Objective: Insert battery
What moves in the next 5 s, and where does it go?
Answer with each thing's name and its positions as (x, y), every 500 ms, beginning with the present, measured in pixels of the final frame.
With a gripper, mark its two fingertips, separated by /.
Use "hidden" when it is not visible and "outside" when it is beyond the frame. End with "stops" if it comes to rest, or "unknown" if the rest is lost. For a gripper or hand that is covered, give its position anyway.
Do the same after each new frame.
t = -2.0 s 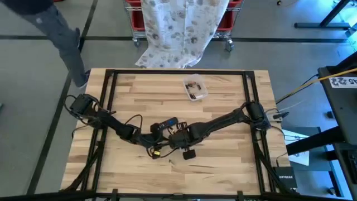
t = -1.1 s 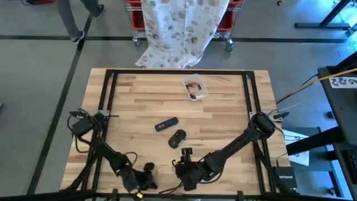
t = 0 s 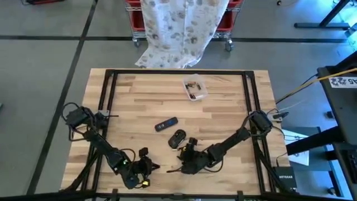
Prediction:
black computer mouse: (177, 138) (177, 138) (177, 139) (176, 139) (175, 140) (174, 141) (171, 143) (167, 145) stops
left gripper: (160, 167)/(160, 166) (160, 167)/(160, 166) (160, 167)/(160, 166) (160, 166)/(160, 165) (161, 162)/(161, 161) (163, 153)/(163, 151) (162, 149)/(161, 148) stops
right gripper: (176, 157)/(178, 149) (174, 153)/(177, 145) (172, 149)/(176, 142) (172, 144)/(174, 139) (171, 143)/(173, 139) (170, 144)/(171, 139) (169, 145)/(170, 141) stops

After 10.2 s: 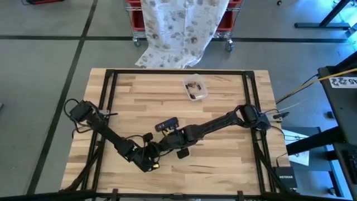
left gripper: (162, 148)/(161, 146) (163, 149)/(162, 146) (163, 150)/(162, 148) (160, 153)/(159, 151) (151, 150)/(151, 149) (149, 152)/(149, 151) (150, 151)/(150, 150) (153, 146)/(152, 145) (153, 145)/(153, 144) stops
right gripper: (166, 145)/(166, 142) (165, 145)/(166, 142) (166, 147)/(167, 143) (171, 156)/(172, 152) (177, 157)/(179, 150) (175, 157)/(180, 149) (173, 163)/(177, 156) (171, 156)/(177, 150) (172, 153)/(178, 148) (173, 151)/(178, 147) (175, 150)/(178, 148)

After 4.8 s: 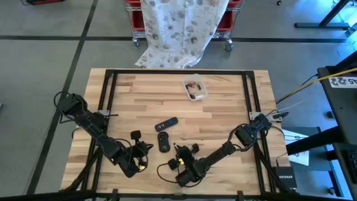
small battery: (176, 146) (177, 153) (178, 160) (179, 165) (179, 165) (179, 163) (177, 161) hidden hidden hidden hidden
left gripper: (153, 146)/(153, 145) (155, 144)/(158, 141) (157, 143)/(162, 138) (159, 142)/(166, 136) (160, 145)/(167, 139) (161, 148)/(167, 140) (163, 149)/(165, 140) stops
right gripper: (175, 147)/(177, 145) (176, 154)/(178, 152) (177, 161)/(179, 159) (178, 166)/(180, 164) (179, 166)/(180, 164) (178, 164)/(180, 162) (173, 157)/(176, 155) (167, 149)/(169, 147) (165, 145)/(166, 143) stops

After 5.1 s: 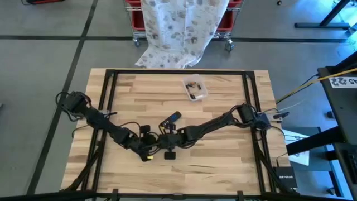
left gripper: (162, 149)/(162, 139) (162, 149)/(162, 139) (162, 149)/(162, 139) (162, 149)/(162, 139) (162, 149)/(162, 139) (159, 148)/(158, 140) (155, 147)/(154, 142) (156, 147)/(155, 143) stops

